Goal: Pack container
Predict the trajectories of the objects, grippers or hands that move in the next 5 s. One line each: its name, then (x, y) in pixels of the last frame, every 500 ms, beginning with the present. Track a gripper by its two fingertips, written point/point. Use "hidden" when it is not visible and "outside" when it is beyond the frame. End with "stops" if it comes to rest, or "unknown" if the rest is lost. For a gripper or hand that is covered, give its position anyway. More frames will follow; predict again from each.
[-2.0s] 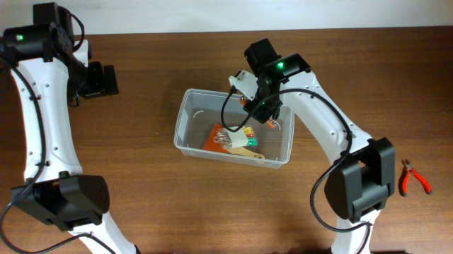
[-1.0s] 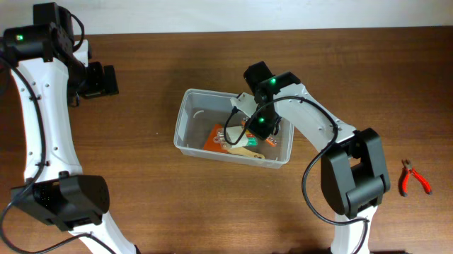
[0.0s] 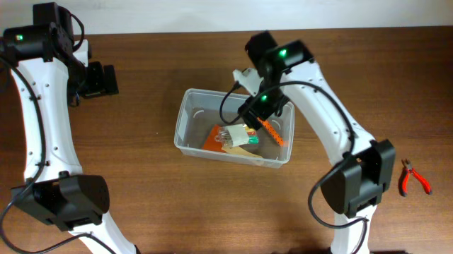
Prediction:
robot's right gripper: (250, 125)/(273, 104) (314, 94)/(352, 87) (401, 139)/(440, 162) (403, 164)/(438, 186) (400, 157)/(439, 167) (386, 165)/(421, 174) (387, 165)/(420, 178) (387, 174)/(420, 188) (387, 173)/(420, 186) (379, 170)/(411, 180) (379, 169)/(412, 180)

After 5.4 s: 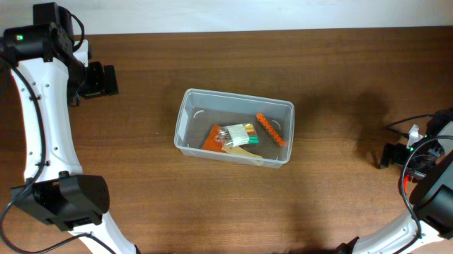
red-handled pliers: (414, 178) (414, 178) (414, 178) (414, 178) (414, 178) (414, 178) (414, 178) (411, 176) (406, 173) (403, 172) (403, 164)
robot's right gripper: (379, 168)/(411, 180) (377, 170)/(408, 183) (377, 170)/(408, 183) (376, 169)/(408, 183) (377, 169)/(407, 182) (378, 169)/(406, 181) (380, 169)/(405, 180) (382, 169)/(403, 178) (388, 171)/(397, 175) (391, 172)/(394, 173) (390, 171)/(390, 172)

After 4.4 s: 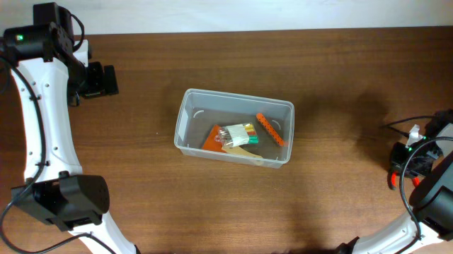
red-handled pliers: (403, 171) (402, 172) (408, 130) (337, 104) (278, 92) (255, 101) (253, 120) (254, 130) (255, 135) stops
robot's right gripper: (390, 172)/(394, 174) (390, 173)/(391, 173) (394, 134)/(394, 134) (333, 89)/(333, 89) (265, 92)/(265, 91) (251, 105)/(251, 104) (250, 120)/(250, 119) (251, 135)/(252, 134) (247, 140)/(252, 134) (244, 124)/(251, 116) (256, 88)/(289, 64)

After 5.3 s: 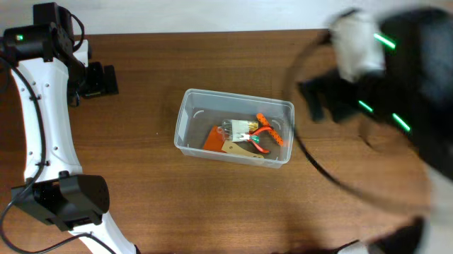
robot's right gripper: (302, 87)/(351, 63) (406, 157)/outside (345, 149)/(394, 151) (329, 156)/(377, 154) (323, 147)/(369, 146) (346, 131)/(389, 138) (340, 142)/(379, 143) (332, 146)/(368, 146) (324, 154)/(359, 156) (320, 156)/(353, 158) (320, 156)/(353, 158)

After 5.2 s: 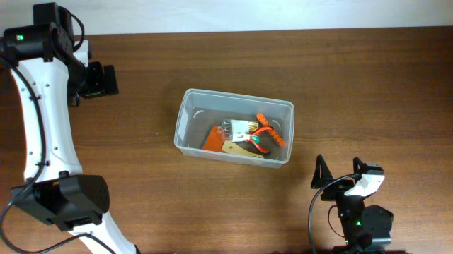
robot's left gripper: (74, 99)/(114, 91) (74, 99)/(114, 91) (73, 98)/(113, 90) (74, 89)/(122, 85) (70, 93)/(120, 89) (74, 118)/(125, 116) (41, 117)/(104, 115) (6, 143)/(82, 141) (4, 212)/(82, 208) (17, 240)/(91, 236) outside

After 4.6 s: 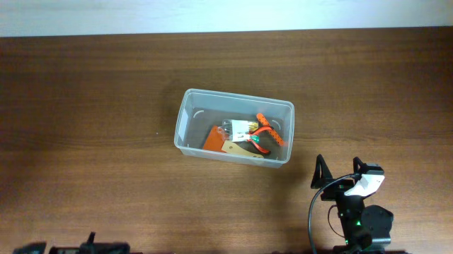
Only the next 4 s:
robot's left gripper: outside/(91, 250) outside/(99, 253) (65, 171)/(120, 168) (103, 153)/(145, 152) (114, 161)/(152, 159) stops

